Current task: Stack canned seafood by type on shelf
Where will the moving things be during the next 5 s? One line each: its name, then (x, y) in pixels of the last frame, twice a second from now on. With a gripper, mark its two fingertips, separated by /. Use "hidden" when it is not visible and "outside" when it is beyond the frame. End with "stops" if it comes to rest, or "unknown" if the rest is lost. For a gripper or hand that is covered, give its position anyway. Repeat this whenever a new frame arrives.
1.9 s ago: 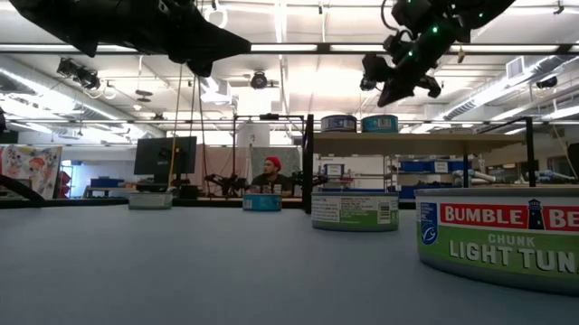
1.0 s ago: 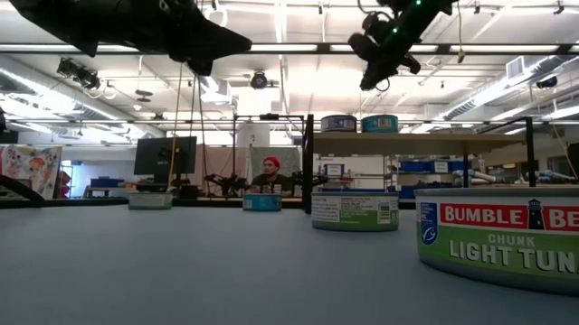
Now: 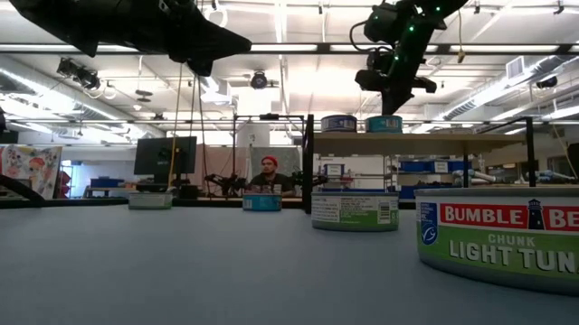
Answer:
robot's left gripper: (249, 44)/(249, 44) (249, 45)/(249, 45) (249, 44)/(249, 44) (249, 44)/(249, 44) (249, 44)/(249, 44) (249, 44)/(249, 44) (249, 44)/(249, 44) (251, 31)/(251, 31) (250, 33)/(250, 33) (250, 34)/(250, 34) (250, 29)/(250, 29)
robot's right gripper: (384, 118)/(384, 118) (395, 96)/(396, 96) (444, 116)/(444, 116) (441, 130)/(442, 130) (434, 122)/(434, 122) (406, 101)/(406, 101) (389, 96)/(389, 96) (388, 79)/(388, 79) (392, 71)/(392, 72) (386, 53)/(386, 56) (386, 12)/(386, 14)

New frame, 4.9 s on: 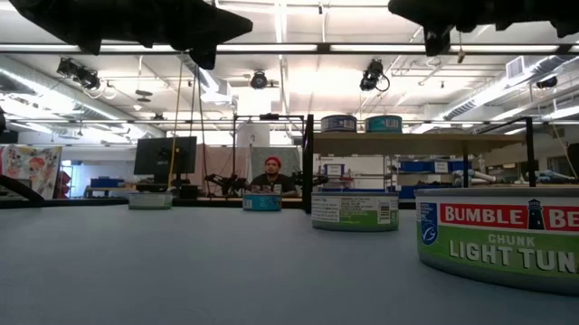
robot's left gripper: (250, 24)/(250, 24) (248, 52)/(248, 52) (203, 57)/(203, 57) (135, 36)/(135, 36) (133, 33)/(133, 33) (130, 32)/(130, 32) (124, 46)/(123, 46) (38, 101)/(37, 101) outside outside (45, 66)/(44, 65)
robot's right gripper: (388, 7)/(388, 8) (378, 18)/(378, 19) (379, 21)/(379, 22) (379, 21)/(379, 22) (376, 27)/(376, 28) (377, 36)/(377, 36) (376, 43)/(376, 43) (379, 38)/(379, 38) outside outside outside

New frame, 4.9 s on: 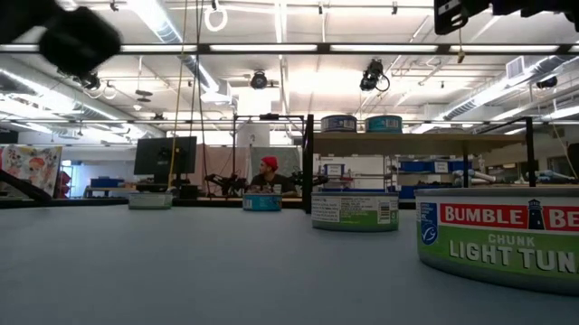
green tuna can: (355, 211) (355, 211) (355, 211) (355, 211) (358, 211) (352, 206) (330, 196) (315, 191) (309, 190) (313, 189) (315, 188)
robot's left gripper: outside (213, 94)/(213, 94) (282, 121)/(281, 121) (325, 172)/(313, 179) (327, 195)/(315, 205) (330, 199)/(329, 202) (317, 178)/(317, 178) (308, 159)/(308, 159) (308, 158)/(308, 158) (314, 155)/(314, 155) (320, 152)/(320, 152)
robot's right gripper: outside outside outside outside outside outside outside (405, 23)/(401, 28) (360, 108)/(357, 110) (328, 174)/(328, 153) (327, 193)/(326, 167)

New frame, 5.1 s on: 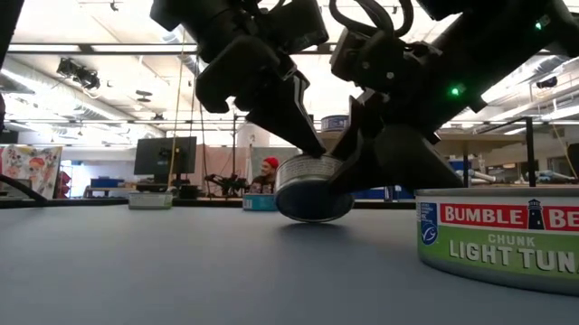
green tuna can: (315, 188) (317, 174) (318, 159) (337, 136) (381, 98) (425, 60) (442, 93) (441, 105) (446, 113) (447, 116) (445, 118)
robot's left gripper: (320, 152)/(320, 152) (319, 149)/(319, 150) (296, 98)/(294, 97) (263, 45)/(261, 39) (264, 40)/(263, 36) (264, 35)/(264, 31) stops
robot's right gripper: (327, 191)/(326, 169) (330, 187)/(328, 172) (335, 180)/(333, 164) (350, 112)/(345, 97) (388, 27)/(387, 19) (430, 60)/(429, 51) (445, 94)/(443, 85) (442, 104)/(441, 96) (445, 111)/(444, 104) (445, 116)/(444, 106) (440, 117)/(439, 103)

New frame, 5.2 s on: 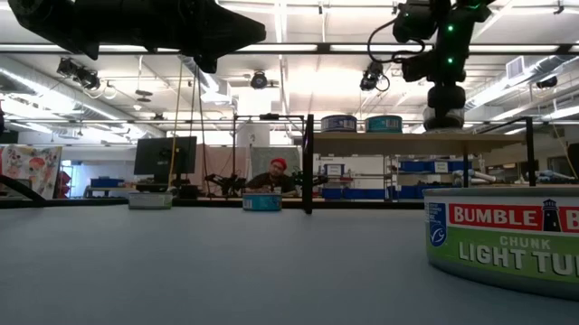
robot's left gripper: (264, 33)/(264, 28) (264, 33)/(264, 28) (264, 33)/(264, 28) (264, 30)/(264, 25) (264, 30)/(263, 25) (264, 35)/(263, 32) (256, 45)/(256, 45) stops
robot's right gripper: (438, 118)/(438, 105) (437, 121)/(441, 109) (430, 122)/(435, 111) (419, 117)/(423, 109) (415, 91)/(415, 91) (434, 94)/(434, 94) (524, 103)/(524, 104) outside outside outside (548, 188)/(548, 188)

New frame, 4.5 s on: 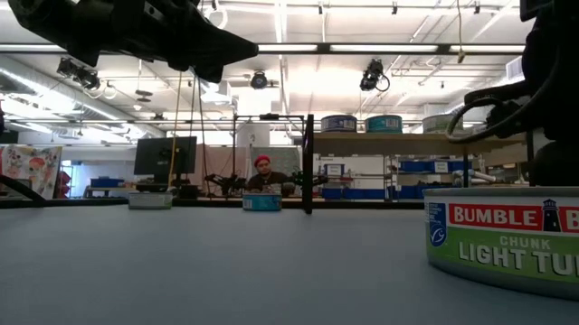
dark blue tuna can: hidden hidden hidden (363, 169) (360, 151) (343, 114) (335, 101) (327, 94) (319, 93) (313, 101) (306, 109)
robot's left gripper: (256, 49)/(255, 48) (256, 49)/(255, 48) (256, 49)/(255, 49) (274, 54)/(274, 54) (275, 50)/(275, 49) (270, 60)/(267, 60) (282, 50)/(270, 58) (283, 53)/(269, 61) stops
robot's right gripper: outside (548, 188)/(548, 188) (462, 158)/(462, 158) (365, 141)/(365, 141) (366, 125)/(366, 125) (352, 73)/(352, 73) (348, 63)/(348, 63) (342, 54)/(342, 54) (331, 51)/(331, 51) (323, 47)/(323, 47) (320, 39)/(320, 39)

